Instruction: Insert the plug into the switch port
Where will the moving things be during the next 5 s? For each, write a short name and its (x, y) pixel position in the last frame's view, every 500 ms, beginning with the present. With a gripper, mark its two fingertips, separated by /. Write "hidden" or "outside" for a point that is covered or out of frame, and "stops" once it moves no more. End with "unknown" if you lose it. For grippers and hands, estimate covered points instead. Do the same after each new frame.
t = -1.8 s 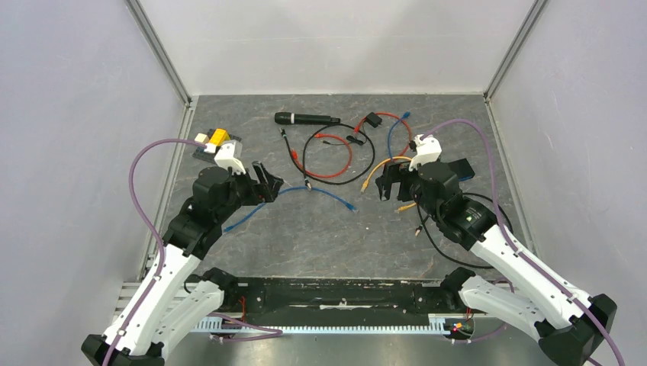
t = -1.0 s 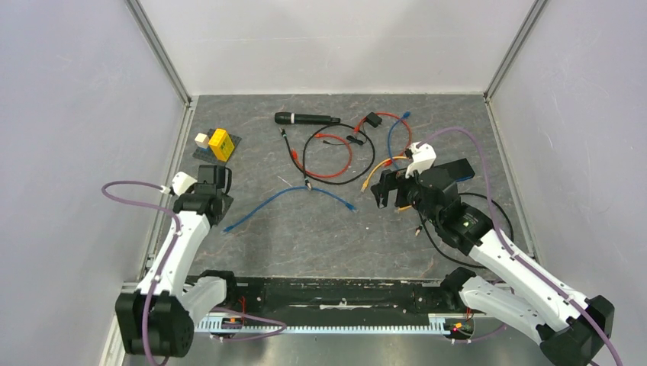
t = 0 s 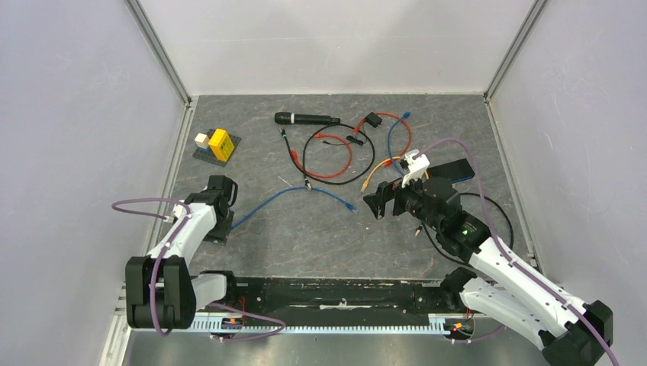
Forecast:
blue ethernet cable: (289, 194) (308, 229) (324, 230) (330, 225) (342, 224) (350, 224) (351, 224) (348, 222) (343, 218) (339, 215) (337, 219)
robot's left gripper: (220, 240)/(224, 226) (226, 217)/(226, 217) (249, 194)/(249, 194) (266, 174)/(266, 174) (266, 179)/(272, 167) (278, 173)/(283, 166) (293, 167)/(294, 166) (298, 173)/(298, 173) (276, 164)/(276, 164) (263, 194)/(263, 194) (263, 199)/(263, 199)
robot's right gripper: (364, 197)/(388, 184) (326, 184)/(343, 164) (272, 205)/(281, 183) (266, 181)/(271, 175) (282, 182)/(283, 182) (292, 182)/(292, 181) (295, 178)/(295, 178) (298, 181)/(298, 180) (307, 167)/(317, 152) (297, 194)/(304, 172) (277, 209)/(280, 191)

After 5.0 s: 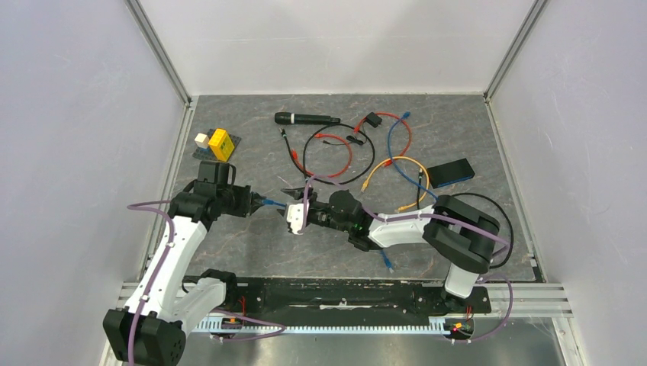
blue ethernet cable: (337, 219) (337, 219) (338, 219) (349, 218) (361, 217) (366, 219) (368, 221) (361, 216) (347, 210) (337, 211) (328, 214)
small white network switch: hidden hidden hidden (205, 203) (205, 203) (205, 203) (206, 203) (212, 202) (217, 200) (222, 203) (228, 207)
robot's left gripper: (263, 199)/(263, 199) (263, 200)/(263, 200) (263, 200)/(263, 200) (226, 197)/(231, 182) (171, 190)/(171, 190) (167, 209)/(167, 209) (181, 214)/(181, 214) (198, 216)/(198, 216) (195, 201)/(195, 201) (216, 192)/(216, 192) (225, 197)/(225, 197)
robot's right gripper: (277, 209)/(280, 191) (269, 209)/(271, 200) (268, 204)/(269, 201) (283, 196)/(283, 195) (296, 188)/(297, 188) (304, 193)/(304, 192) (304, 193)/(304, 192) (294, 190)/(294, 189) (277, 193)/(277, 192) (269, 197)/(269, 196) (258, 203)/(258, 202)

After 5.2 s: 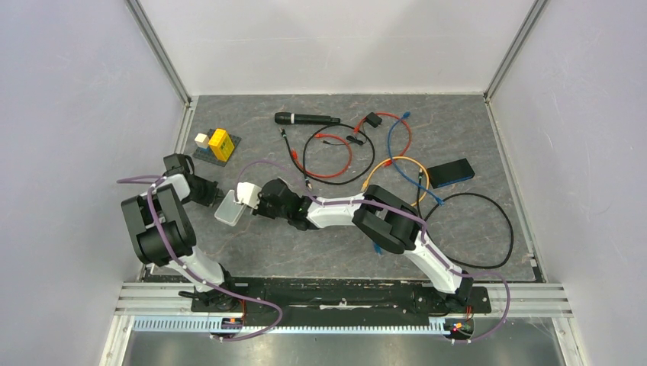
blue ethernet cable: (325, 214) (325, 214) (324, 216) (323, 217) (323, 218) (323, 217) (322, 216) (318, 212) (316, 205) (323, 205) (328, 207)
small white network switch: (229, 208) (231, 208) (231, 208) (233, 207) (234, 207) (236, 206) (236, 204) (236, 200) (236, 195) (236, 191) (243, 197)
robot's left gripper: (226, 197)/(226, 197) (226, 198)/(226, 198) (227, 198)/(227, 198) (228, 197)/(228, 197) (230, 197)/(230, 197) (231, 196)/(231, 196) (233, 193)/(233, 193) (231, 191)/(231, 191) (230, 185)/(230, 185) (232, 179)/(232, 179) (229, 186)/(230, 185)

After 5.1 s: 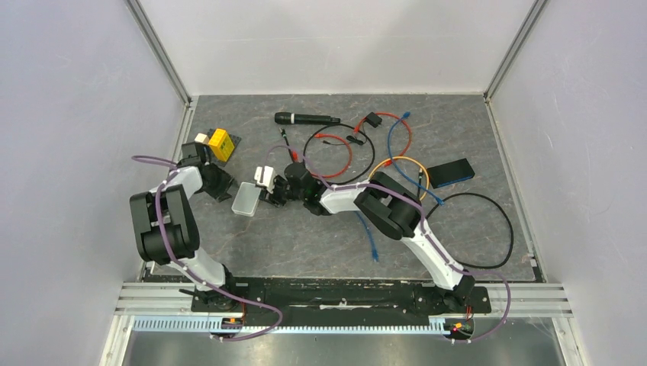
robot's left gripper: (231, 195)/(237, 186) (240, 185)/(253, 172) (261, 193)/(278, 187) (262, 194)/(280, 190) (258, 193)/(276, 188) (256, 194)/(274, 189) (254, 195)/(273, 189) (254, 195)/(273, 190) (252, 195)/(271, 190) (248, 195)/(267, 189) (264, 197)/(280, 191)
robot's right gripper: (260, 197)/(262, 188) (294, 169)/(307, 159) (361, 200)/(373, 184) (381, 203)/(384, 185) (365, 180)/(364, 162) (366, 188)/(362, 175) (366, 186)/(363, 179) (360, 185)/(359, 182) (351, 191)/(349, 185) (353, 187)/(352, 186) (351, 179)/(351, 179)

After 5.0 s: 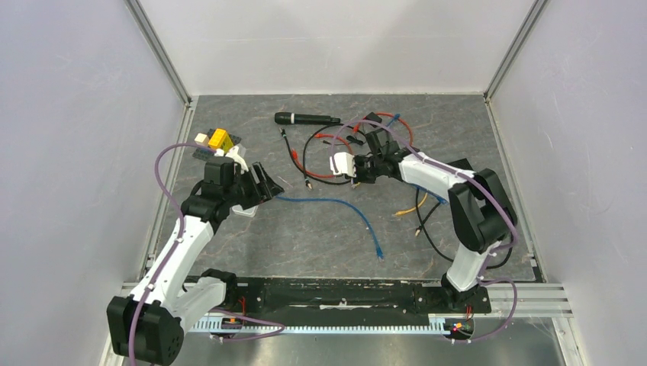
yellow ethernet cable: (398, 184) (398, 184) (399, 183) (399, 183) (400, 184) (396, 195) (392, 201) (392, 202) (385, 200) (372, 200) (358, 221)
blue ethernet cable: (398, 167) (398, 167) (398, 167) (398, 167) (398, 167) (395, 172) (392, 176) (391, 178) (388, 175) (380, 176) (359, 192)
long black ethernet cable: (463, 227) (463, 227) (463, 227) (463, 227) (463, 227) (463, 227) (462, 227) (461, 226) (451, 225) (434, 225) (419, 231)
robot's left gripper: (266, 196)/(282, 190) (266, 199)/(282, 192) (256, 203)/(274, 197) (255, 202)/(272, 197) (255, 202)/(272, 197) (259, 205)/(275, 199) (266, 208)/(280, 201) (266, 209)/(281, 201) (241, 206)/(256, 194) (220, 206)/(230, 189) (222, 203)/(226, 195)
robot's right gripper: (350, 178)/(350, 177) (365, 181)/(364, 172) (372, 174)/(371, 164) (378, 173)/(378, 163) (379, 173)/(379, 165) (377, 179)/(377, 177) (356, 195)/(355, 190) (350, 206)/(347, 199) (346, 189)/(345, 188) (312, 167)/(312, 166) (291, 198)/(291, 197)

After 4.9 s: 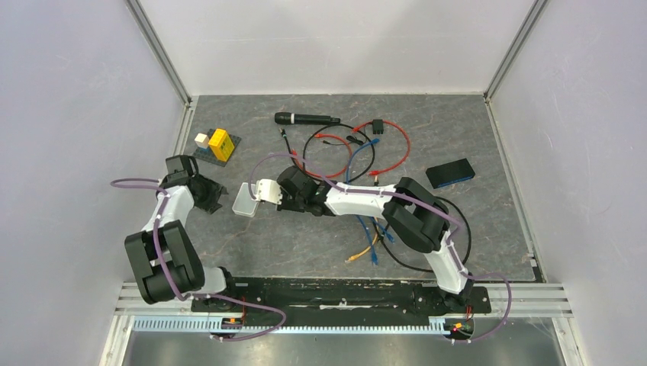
yellow ethernet cable: (359, 220) (353, 224) (343, 228) stops
long black ethernet cable: (421, 231) (413, 232) (404, 233) stops
robot's left gripper: (221, 204)/(226, 194) (230, 203)/(230, 202) (233, 203)/(233, 203) (232, 204)/(233, 202) (233, 202)/(234, 200) (233, 200)/(235, 198) (237, 199)/(238, 197) (239, 199)/(240, 197) (240, 201)/(241, 198) (241, 202)/(243, 198) (246, 201)/(248, 197)
robot's right gripper: (292, 198)/(292, 197) (281, 201)/(281, 200) (266, 205)/(266, 204) (266, 203)/(266, 202) (267, 201)/(268, 201) (268, 200)/(268, 199) (271, 199)/(271, 199) (273, 201)/(273, 200) (275, 201)/(275, 200) (278, 201)/(278, 200) (280, 203)/(281, 202)

